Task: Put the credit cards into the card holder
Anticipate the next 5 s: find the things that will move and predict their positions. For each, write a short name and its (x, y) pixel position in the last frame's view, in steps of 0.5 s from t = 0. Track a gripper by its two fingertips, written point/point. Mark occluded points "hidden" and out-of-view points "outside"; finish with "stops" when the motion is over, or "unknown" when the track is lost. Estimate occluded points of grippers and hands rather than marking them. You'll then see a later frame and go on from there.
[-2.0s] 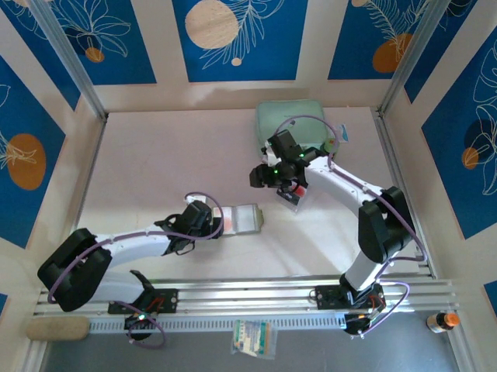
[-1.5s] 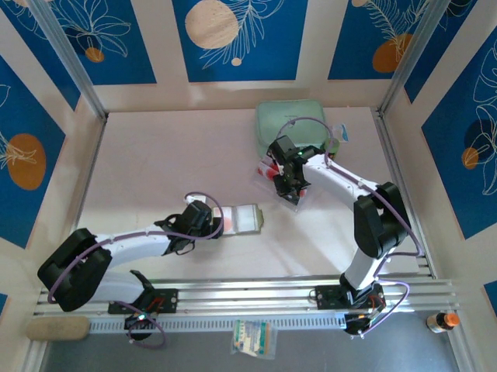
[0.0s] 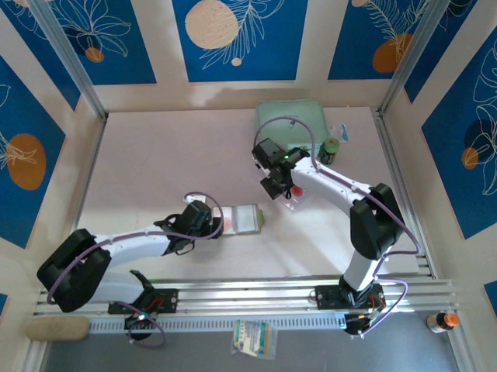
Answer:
black credit card: (283, 191) hidden (237, 209) (236, 212) (237, 215) (235, 216) (241, 205) (241, 211) (239, 214) (238, 217) (237, 219)
robot's right gripper: (280, 186)/(280, 185) (256, 197)/(256, 197) (242, 207)/(242, 207) (245, 211)/(245, 211) (245, 214)/(245, 214) (241, 215)/(241, 215) (248, 203)/(248, 203) (247, 209)/(247, 209) (244, 213)/(244, 213) (244, 214)/(244, 214) (245, 219)/(245, 219)

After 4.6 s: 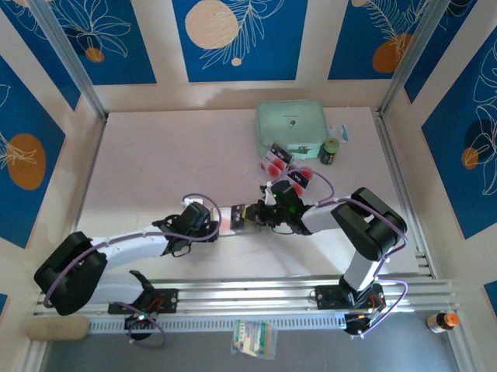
black credit card: (238, 217) (237, 219) (233, 220) (232, 220) (232, 220) (226, 221) (224, 221) (224, 221) (223, 223) stops
robot's right gripper: (244, 215)/(244, 215) (245, 219)/(245, 219) (240, 219)/(240, 219) (239, 216)/(246, 218) (239, 217)/(240, 217) (231, 221)/(232, 221) (232, 219)/(233, 219) (232, 209)/(233, 209) (228, 214)/(229, 214) (229, 215)/(229, 215) (235, 223)/(236, 223)

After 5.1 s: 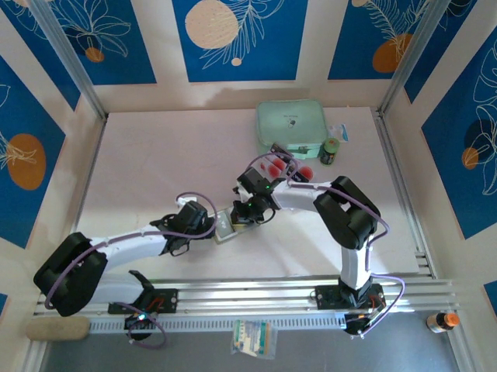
robot's left gripper: (182, 225)/(207, 224) (178, 216)/(204, 214) (177, 212)/(203, 210) (176, 221)/(202, 217) (176, 222)/(202, 218) (177, 221)/(202, 217) (184, 213)/(209, 209) (195, 215)/(219, 214) (204, 211)/(229, 213) (203, 217)/(228, 219) (203, 220)/(227, 223)
robot's right gripper: (234, 223)/(235, 223) (230, 228)/(231, 228) (226, 225)/(226, 225) (228, 218)/(229, 218) (225, 211)/(226, 211) (225, 214)/(225, 215) (225, 215)/(225, 215) (229, 211)/(229, 211) (240, 212)/(241, 212) (241, 216)/(241, 216) (237, 217)/(238, 217)

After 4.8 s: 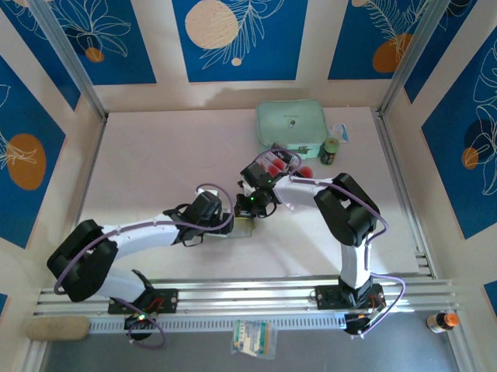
robot's left gripper: (203, 219)/(228, 221) (203, 221)/(226, 223) (203, 222)/(225, 224) (203, 222)/(224, 224) (203, 222)/(224, 224) (203, 222)/(224, 224) (200, 216)/(225, 218) (190, 212)/(216, 212) (185, 217)/(211, 217) (186, 223)/(212, 223) (184, 223)/(209, 224)
robot's right gripper: (238, 216)/(238, 216) (237, 217)/(237, 217) (237, 214)/(244, 215) (235, 213)/(247, 215) (234, 212)/(247, 215) (231, 213)/(242, 216) (228, 213)/(239, 217) (211, 206)/(224, 211) (206, 209)/(220, 214) (205, 208)/(218, 214) (212, 200)/(225, 206)

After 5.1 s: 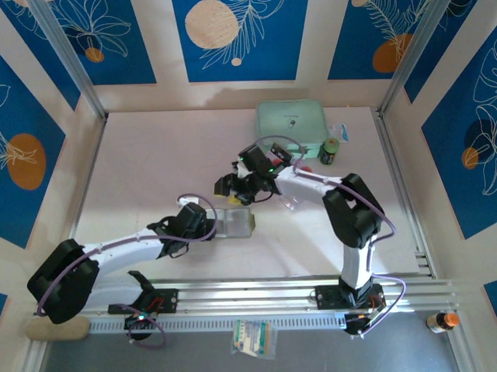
red and white credit card: hidden (295, 189) (295, 189) (295, 189) (290, 189) (280, 188) (250, 206) (234, 211) (230, 213) (231, 217) (228, 219)
robot's right gripper: (216, 194)/(230, 200) (265, 182)/(280, 183) (286, 182)/(298, 179) (290, 184)/(298, 181) (290, 183)/(292, 182) (278, 179)/(278, 179) (252, 200)/(252, 200) (236, 207)/(236, 207) (236, 211)/(236, 211) (237, 213)/(237, 213) (235, 215)/(235, 215)

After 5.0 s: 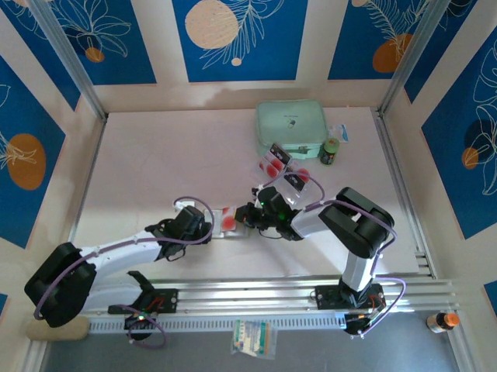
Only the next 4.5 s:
red and white credit card: (228, 219) (227, 220) (227, 221) (226, 222) (225, 223) (223, 223) (221, 223) (220, 223) (217, 223) (215, 223)
robot's left gripper: (179, 229)/(204, 228) (178, 229)/(204, 229) (178, 230)/(204, 229) (178, 230)/(204, 229) (178, 229)/(204, 229) (178, 230)/(204, 229) (177, 227)/(203, 226) (174, 228)/(200, 226) (175, 228)/(200, 226) (173, 220)/(199, 216)
robot's right gripper: (235, 215)/(235, 215) (233, 216)/(233, 216) (234, 217)/(234, 217) (234, 219)/(234, 219) (235, 221)/(235, 221) (229, 220)/(229, 220) (231, 219)/(237, 221) (228, 219)/(230, 220) (221, 223)/(222, 223) (221, 220)/(221, 220)

